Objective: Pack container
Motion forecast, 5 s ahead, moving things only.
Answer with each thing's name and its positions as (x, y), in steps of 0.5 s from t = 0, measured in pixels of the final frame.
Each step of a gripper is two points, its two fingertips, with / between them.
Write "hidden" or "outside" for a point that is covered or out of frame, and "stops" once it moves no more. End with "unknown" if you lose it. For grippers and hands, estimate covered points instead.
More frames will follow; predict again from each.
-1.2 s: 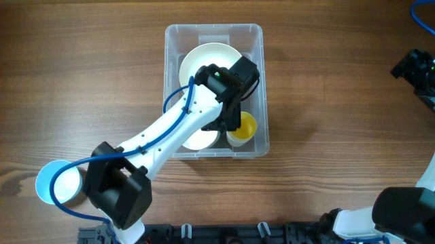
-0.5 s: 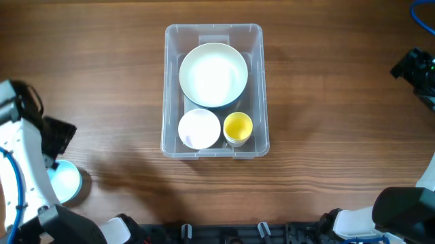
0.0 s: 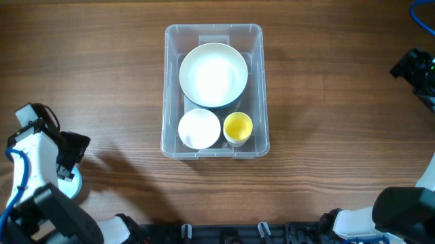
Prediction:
light blue bowl: (58, 182) (67, 175) (147, 115) (188, 112) (199, 128) stops
robot's left gripper: (73, 173)/(85, 150) (80, 159)/(80, 159) (146, 88)/(146, 88) (211, 119)/(211, 119) (169, 96)/(196, 91) (96, 64)/(129, 47) (108, 65)/(144, 61) (104, 123)/(142, 120) (111, 145)/(148, 143) stops
robot's right gripper: (394, 72)/(421, 96) (394, 72)/(421, 96) (394, 72)/(421, 96) (394, 72)/(421, 96) (368, 63)/(398, 82) (293, 21)/(328, 28) (294, 36)/(329, 44) (287, 65)/(326, 69) (294, 123)/(331, 122) (295, 135)/(333, 128) (296, 137)/(335, 123)

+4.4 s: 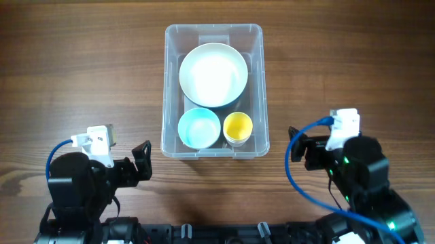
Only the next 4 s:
robot's left gripper: (111, 145)/(148, 143) (111, 146)/(148, 143) (111, 146)/(148, 143) (111, 146)/(148, 143) (111, 146)/(148, 143) (115, 155)/(151, 152) (113, 129)/(150, 130) stops
robot's right gripper: (292, 129)/(329, 126) (293, 138)/(331, 124) (306, 124)/(348, 116) (303, 128)/(340, 123) stops

